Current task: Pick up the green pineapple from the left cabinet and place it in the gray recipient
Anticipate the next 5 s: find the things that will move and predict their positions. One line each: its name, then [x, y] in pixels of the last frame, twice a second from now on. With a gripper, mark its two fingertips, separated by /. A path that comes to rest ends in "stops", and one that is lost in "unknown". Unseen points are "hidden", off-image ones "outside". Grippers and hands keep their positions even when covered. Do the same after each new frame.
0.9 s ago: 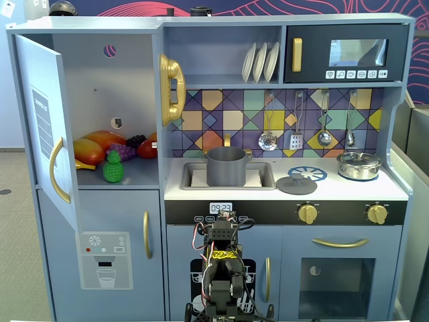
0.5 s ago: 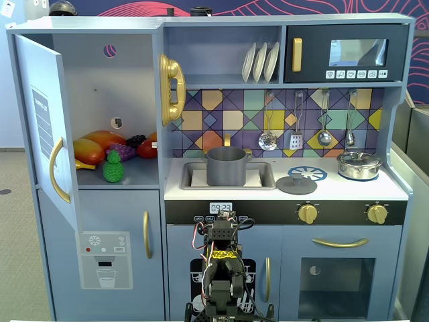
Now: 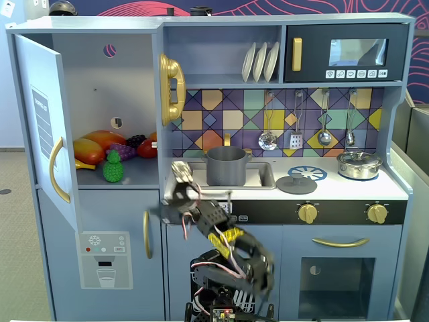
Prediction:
green toy pineapple: [113, 167] [113, 167] [113, 167] [113, 167] [113, 167] [114, 161] [133, 148] [200, 115] hidden hidden hidden
black robot gripper: [148, 211]/[153, 208] [117, 191]/[141, 183] [104, 180]/[136, 168] [99, 176]/[131, 165] [93, 173]/[123, 164] [103, 168]/[123, 161] [119, 154]/[143, 146] [190, 126]/[210, 122] [208, 130]/[228, 129] [205, 134]/[236, 133] [212, 142]/[229, 141]

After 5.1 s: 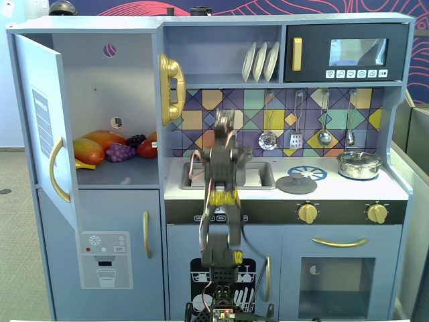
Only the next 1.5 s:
black robot gripper: [214, 144]/[227, 143] [217, 193]/[226, 192] [220, 231]/[225, 231] [223, 227]/[227, 227]

